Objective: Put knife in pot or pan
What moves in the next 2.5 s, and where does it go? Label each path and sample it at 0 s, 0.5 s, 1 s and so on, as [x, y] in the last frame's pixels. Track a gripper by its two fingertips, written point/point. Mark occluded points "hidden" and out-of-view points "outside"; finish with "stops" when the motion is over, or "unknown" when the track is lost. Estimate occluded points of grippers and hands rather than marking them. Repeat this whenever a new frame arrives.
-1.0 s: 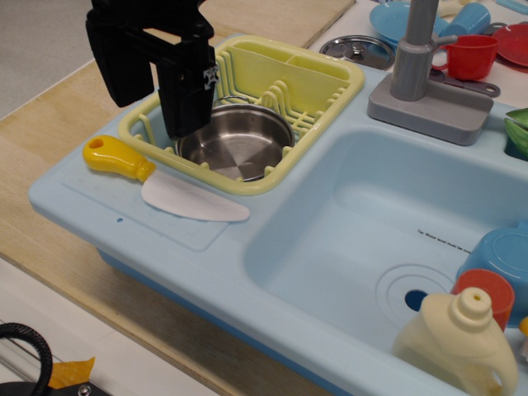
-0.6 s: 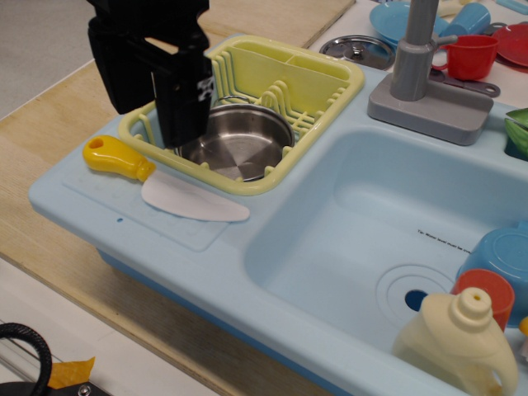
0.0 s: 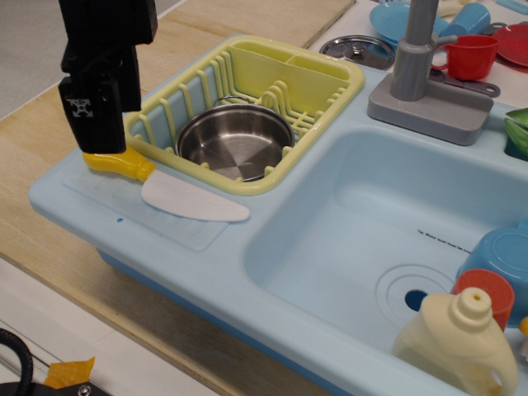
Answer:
yellow-handled toy knife: [161, 181] [161, 181] [167, 175] [183, 165] [215, 150] [273, 106]
black gripper: [104, 152]/[125, 111] [107, 168]/[129, 123] [109, 177]/[127, 137] [117, 172]/[129, 143] [150, 158]/[160, 130] [213, 119]/[220, 91]

